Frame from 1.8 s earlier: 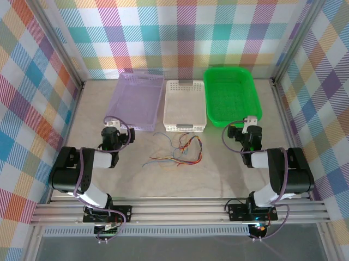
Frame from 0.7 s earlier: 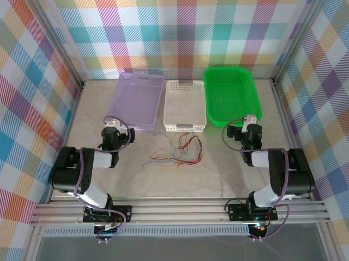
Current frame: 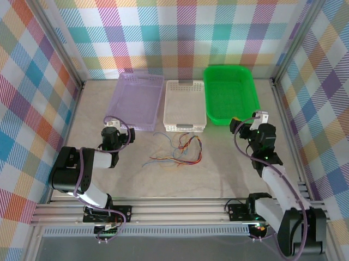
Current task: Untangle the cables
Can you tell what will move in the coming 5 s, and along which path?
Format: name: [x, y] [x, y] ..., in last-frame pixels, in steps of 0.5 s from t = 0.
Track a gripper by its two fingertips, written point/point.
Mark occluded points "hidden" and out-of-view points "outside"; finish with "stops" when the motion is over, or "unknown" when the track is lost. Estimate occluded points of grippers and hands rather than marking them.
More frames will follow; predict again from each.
yellow cable: [184, 152] [184, 152] [184, 152] [184, 152] [184, 152] [184, 152] [184, 152] [188, 153] [182, 152] [182, 160] [182, 160]
multicoloured cable bundle: [180, 151] [180, 151] [180, 151] [180, 151] [180, 151] [180, 151] [180, 151] [182, 152] [178, 153] [178, 162] [178, 162]
robot's left gripper: [111, 130]/[129, 129] [111, 130]/[129, 129] [109, 128]/[127, 127] [104, 123]/[124, 121] [100, 129]/[116, 119] [105, 143]/[123, 134] [106, 144]/[126, 138] [114, 144]/[133, 140] [139, 147]/[158, 147] [156, 145]/[176, 148] [167, 146]/[185, 149]
robot's right gripper: [235, 118]/[254, 120] [225, 115]/[238, 122] [224, 124]/[236, 130] [209, 137]/[223, 142] [200, 151]/[215, 154] [196, 152]/[208, 153] [197, 150]/[206, 150] [201, 149]/[202, 149] [194, 144]/[194, 144] [192, 148]/[192, 148] [192, 149]/[192, 149]

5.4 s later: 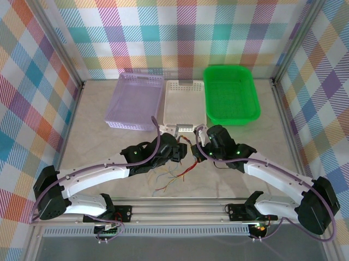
yellow cable: [182, 160] [180, 156] [179, 152] [179, 148] [185, 145] [192, 145] [196, 147] [189, 153] [184, 154] [189, 151] [196, 149]
multicoloured cable bundle: [178, 162] [177, 159] [175, 155] [176, 153] [181, 151] [187, 150] [190, 151] [185, 156] [181, 157] [185, 156] [191, 154]
robot's left gripper: [175, 145]/[184, 146] [180, 146]/[181, 146] [172, 142]/[172, 142] [174, 141]/[174, 141] [177, 143]/[178, 143] [173, 152]/[173, 152] [178, 167]/[179, 167] [173, 160]/[174, 160] [171, 155]/[171, 155] [179, 152]/[179, 152] [184, 153]/[184, 153]
robot's right gripper: [191, 148]/[192, 148] [191, 146]/[191, 146] [188, 145]/[194, 141] [188, 150]/[199, 144] [194, 144]/[198, 143] [209, 134]/[209, 134] [207, 136]/[207, 135] [200, 140]/[210, 135] [198, 148]/[207, 142] [186, 151]/[192, 150] [185, 139]/[191, 140]

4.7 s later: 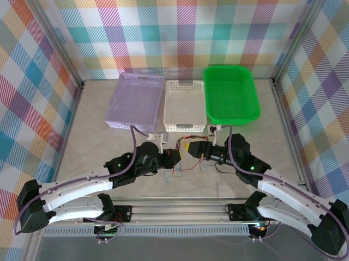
yellow cable: [193, 151] [198, 148] [203, 141] [202, 140] [198, 143] [194, 144] [192, 144] [189, 144] [184, 146] [178, 147] [176, 149]
multicoloured cable bundle: [188, 155] [194, 153] [197, 147] [197, 147] [193, 151] [190, 153] [188, 152] [186, 152] [181, 152] [176, 153] [175, 154]
robot's left gripper: [181, 153]/[181, 153] [186, 154]/[186, 154] [189, 157]/[190, 157] [181, 162]/[190, 166] [170, 154]/[179, 158] [177, 154]/[183, 156] [179, 154]/[180, 155] [175, 156]/[175, 156] [170, 152]/[170, 152] stops
robot's right gripper: [185, 145]/[191, 145] [187, 137]/[191, 138] [191, 135]/[191, 135] [191, 133]/[191, 133] [184, 142]/[184, 142] [181, 145]/[181, 145] [180, 146]/[180, 146] [179, 148]/[179, 148] [180, 148]/[181, 147] [181, 150]/[183, 148] [177, 148]/[179, 146]

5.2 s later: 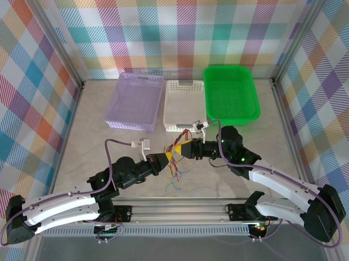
yellow cable: [177, 150] [177, 150] [177, 150] [177, 151] [176, 153] [174, 156] [165, 151] [171, 152] [174, 151] [177, 149] [180, 149]
multicoloured cable bundle: [176, 154] [176, 155] [176, 155] [175, 156] [172, 158] [168, 161] [159, 157] [166, 159] [169, 157] [171, 155] [170, 154]
robot's left gripper: [170, 154]/[170, 154] [171, 154]/[171, 154] [171, 154]/[171, 154] [170, 154]/[170, 154] [168, 154]/[168, 154] [162, 154]/[162, 154] [155, 149]/[155, 149] [165, 150]/[165, 150] [170, 147]/[170, 147] [170, 147]/[170, 147] [162, 147]/[162, 147]
robot's right gripper: [176, 148]/[177, 146] [172, 152]/[173, 150] [172, 153]/[173, 151] [173, 151]/[173, 151] [177, 150]/[177, 150] [185, 150]/[185, 150] [196, 145]/[196, 145] [179, 149]/[183, 146] [176, 150]/[180, 147] [178, 144]/[179, 143] [187, 142]/[187, 142]

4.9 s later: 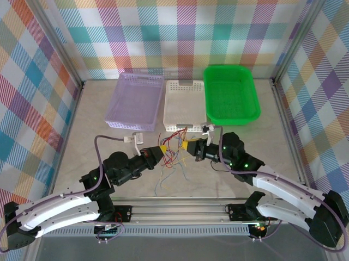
yellow cable: [179, 148] [183, 150] [203, 150] [218, 147] [226, 139] [230, 126] [229, 106] [226, 95] [226, 91] [226, 99] [227, 101]
multicoloured cable bundle: [171, 153] [166, 155] [158, 152] [154, 149] [154, 148] [154, 147] [153, 145] [154, 146] stops
robot's left gripper: [164, 146]/[164, 146] [158, 148]/[158, 148] [151, 149]/[151, 149] [144, 147]/[144, 147] [149, 142]/[149, 142] [151, 141]/[151, 141] [149, 140]/[149, 140] [149, 140]/[149, 140] [149, 140]/[149, 140] [150, 141]/[150, 141] [152, 142]/[152, 142]
robot's right gripper: [184, 142]/[184, 142] [197, 142]/[197, 142] [214, 141]/[214, 141] [227, 138]/[227, 138] [235, 134]/[235, 134] [229, 114]/[229, 114] [232, 90]/[232, 90] [229, 76]/[229, 76] [227, 75]/[227, 75] [228, 85]/[228, 86] [229, 89]/[232, 90]

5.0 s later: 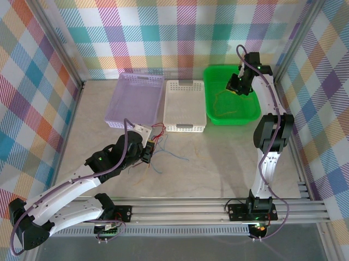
multicoloured cable bundle: [156, 147] [157, 147] [163, 144] [171, 141] [171, 140] [169, 140] [167, 141] [169, 144] [170, 147] [176, 151] [180, 150]
robot's left gripper: [152, 142]/[152, 142] [152, 143]/[152, 143] [158, 138]/[158, 138] [166, 132]/[166, 132] [168, 129]/[168, 129] [169, 129]/[169, 129] [163, 131]/[163, 131] [158, 136]/[158, 136] [164, 137]/[164, 137] [176, 141]/[176, 141] [179, 140]/[179, 140]
robot's right gripper: [229, 89]/[232, 90] [222, 82]/[230, 89] [208, 112]/[215, 116] [193, 150]/[197, 147] [183, 159]/[188, 155] [178, 164]/[182, 161] [186, 158]/[186, 158] [203, 151]/[203, 151] [196, 157]/[203, 153] [183, 144]/[188, 142] [180, 140]/[184, 138]

